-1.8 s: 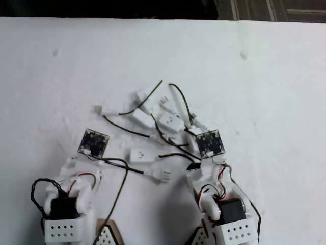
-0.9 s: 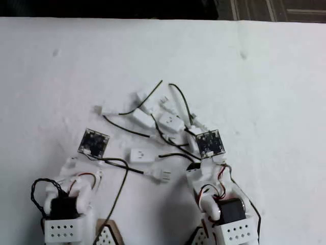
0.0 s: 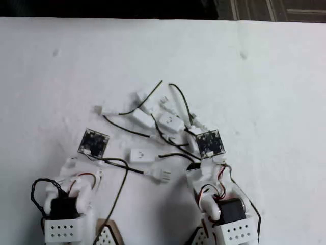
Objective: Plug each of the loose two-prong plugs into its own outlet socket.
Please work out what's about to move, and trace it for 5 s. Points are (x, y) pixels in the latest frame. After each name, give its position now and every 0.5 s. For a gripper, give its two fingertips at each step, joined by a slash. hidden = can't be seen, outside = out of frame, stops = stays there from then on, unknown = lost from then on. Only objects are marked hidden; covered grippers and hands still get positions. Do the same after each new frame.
white two-prong plug with black cord: (157, 175) (157, 175) (157, 175) (157, 175) (157, 175) (157, 175) (157, 175) (157, 175) (153, 181) (161, 178) (191, 169)
white outlet socket with black cord: (143, 156) (143, 156) (143, 156) (143, 156) (143, 156) (143, 156) (143, 156) (143, 156) (144, 152) (145, 149) (145, 149)
left gripper: (89, 155)/(93, 156) (88, 152)/(92, 153) (84, 148)/(88, 149) (81, 144)/(85, 145) (81, 143)/(85, 144) (77, 142)/(81, 143) (68, 143)/(72, 143) (59, 143)/(64, 143) (56, 143)/(60, 143) stops
right gripper: (195, 164)/(199, 163) (195, 164)/(199, 163) (195, 164)/(199, 163) (193, 166)/(198, 165) (188, 173)/(193, 170) (189, 173)/(196, 166) (174, 179)/(180, 166) (158, 184)/(164, 166) (151, 188)/(156, 174) (160, 183)/(165, 174) (188, 173)/(195, 166)

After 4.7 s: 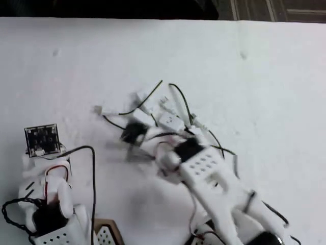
white two-prong plug with black cord: (168, 174) (206, 167) (244, 160) (247, 156) (247, 157) (247, 157) (247, 161) (243, 173) (229, 158) (205, 141) (191, 143)
left gripper: (56, 143)/(60, 143) (57, 143)/(61, 143) (57, 143)/(61, 142) (59, 142)/(63, 141) (60, 142)/(64, 141) (61, 141)/(65, 141) (61, 141)/(65, 141) (61, 141)/(65, 141) (57, 124)/(60, 124) (76, 108)/(79, 108) (102, 120)/(105, 121)
right gripper: (166, 178)/(172, 170) (203, 170)/(210, 164) (240, 162)/(249, 158) (242, 159)/(252, 155) (242, 159)/(252, 155) (242, 160)/(252, 156) (242, 164)/(252, 160) (239, 174)/(249, 171) (225, 160)/(235, 156) (201, 146)/(210, 141) (186, 148)/(195, 142)

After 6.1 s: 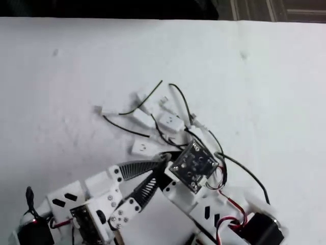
white two-prong plug with black cord: (166, 158) (180, 152) (193, 147) (203, 144) (206, 145) stops
white outlet socket with black cord: (144, 119) (144, 119) (144, 119) (144, 119) (144, 119) (144, 119) (148, 117) (151, 115) (149, 114) (147, 112) (146, 112)
white two-prong plug with black cord: (160, 138) (160, 138) (160, 138) (160, 138) (160, 138) (161, 138) (161, 133) (163, 127) (164, 123) (166, 119) (166, 118)
left gripper: (161, 161)/(164, 163) (147, 151)/(150, 154) (134, 142)/(137, 145) (128, 133)/(132, 138) (135, 124)/(141, 132) (141, 119)/(147, 129) (143, 116)/(148, 129) (143, 112)/(148, 125) (141, 110)/(146, 123) (139, 108)/(145, 120) (139, 108)/(145, 121)
right gripper: (160, 163)/(169, 155) (175, 155)/(183, 151) (189, 146)/(198, 147) (198, 141)/(208, 145) (201, 142)/(211, 146) stops

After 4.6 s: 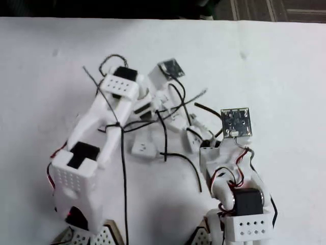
white two-prong plug with black cord: (208, 146) (208, 146) (208, 146) (208, 146) (208, 146) (208, 147) (207, 147) (208, 147) (208, 145) (160, 146) (117, 145)
white outlet socket with black cord: (146, 112) (146, 113) (140, 118) (129, 128) (119, 137) (116, 142) (116, 145) (115, 146) (114, 146) (113, 147) (112, 150)
left gripper: (139, 108)/(145, 120) (139, 108)/(145, 121) (133, 114)/(139, 127) (124, 124)/(129, 136) (114, 133)/(120, 146) (113, 137)/(119, 150) (114, 139)/(120, 153) (106, 134)/(113, 147) (93, 124)/(100, 134) (53, 131)/(60, 142) (36, 140)/(43, 152)
right gripper: (203, 143)/(212, 146) (203, 143)/(212, 146) (203, 143)/(212, 146) (203, 143)/(212, 146) (203, 143)/(212, 146) (203, 143)/(212, 147) (203, 144)/(212, 148) (203, 143)/(212, 147) (204, 142)/(213, 145) (156, 144)/(166, 144) (113, 144)/(122, 144)

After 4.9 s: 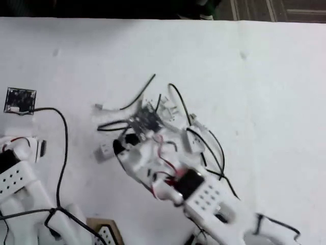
white two-prong plug with black cord: (120, 146) (108, 141) (104, 142) (106, 139) (131, 123) (150, 114) (155, 115) (157, 115) (157, 115) (150, 123) (139, 135)
left gripper: (37, 140)/(43, 152) (36, 141)/(42, 153) (37, 141)/(43, 153) (46, 145)/(53, 156) (69, 146)/(74, 158) (83, 146)/(88, 159) (90, 147)/(94, 160) (92, 146)/(97, 158) (106, 140)/(113, 152) (116, 136)/(123, 148) (119, 134)/(124, 147)
right gripper: (115, 144)/(125, 144) (103, 140)/(113, 141) (100, 142)/(110, 141) (102, 139)/(111, 139) (127, 121)/(136, 124) (146, 112)/(155, 115) (150, 112)/(160, 116) (152, 113)/(161, 116) (152, 113)/(161, 116) (146, 121)/(155, 124) (134, 134)/(144, 136)

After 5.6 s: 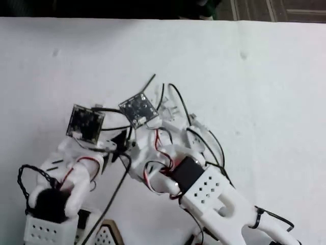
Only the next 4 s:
white two-prong plug with black cord: (125, 150) (122, 146) (119, 142) (117, 140) (116, 138) (116, 139) (117, 140) (121, 144) (124, 147)
white outlet socket with black cord: (114, 145) hidden hidden hidden hidden hidden hidden (124, 150) (125, 151)
left gripper: (124, 131)/(126, 145) (99, 134)/(102, 142) (74, 137)/(78, 139) (64, 139)/(68, 138) stops
right gripper: (121, 149)/(130, 150) (118, 144)/(127, 146) (114, 140)/(124, 142) (113, 138)/(122, 139) (111, 137)/(121, 138) (111, 138)/(121, 138) (113, 141)/(122, 139) (117, 146)/(125, 141) (120, 150)/(128, 144)

